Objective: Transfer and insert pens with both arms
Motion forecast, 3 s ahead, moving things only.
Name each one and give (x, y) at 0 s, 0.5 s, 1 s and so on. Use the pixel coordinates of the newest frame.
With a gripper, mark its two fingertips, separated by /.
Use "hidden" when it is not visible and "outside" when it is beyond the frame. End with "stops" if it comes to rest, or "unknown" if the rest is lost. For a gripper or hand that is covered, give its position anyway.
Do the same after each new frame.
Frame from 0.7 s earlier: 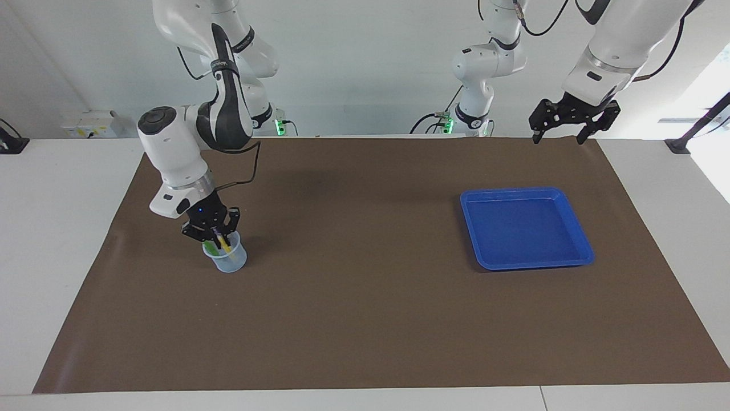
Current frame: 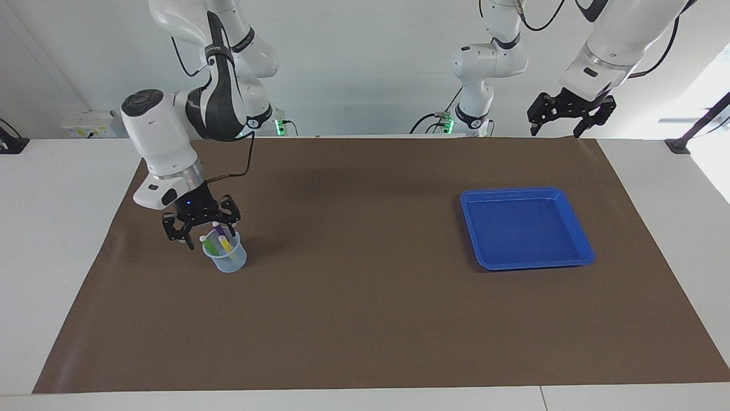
robot's right gripper: (195, 247)/(232, 235) (168, 208)/(211, 204) (172, 169)/(215, 168) (171, 166)/(215, 164) (162, 163)/(206, 162) stops

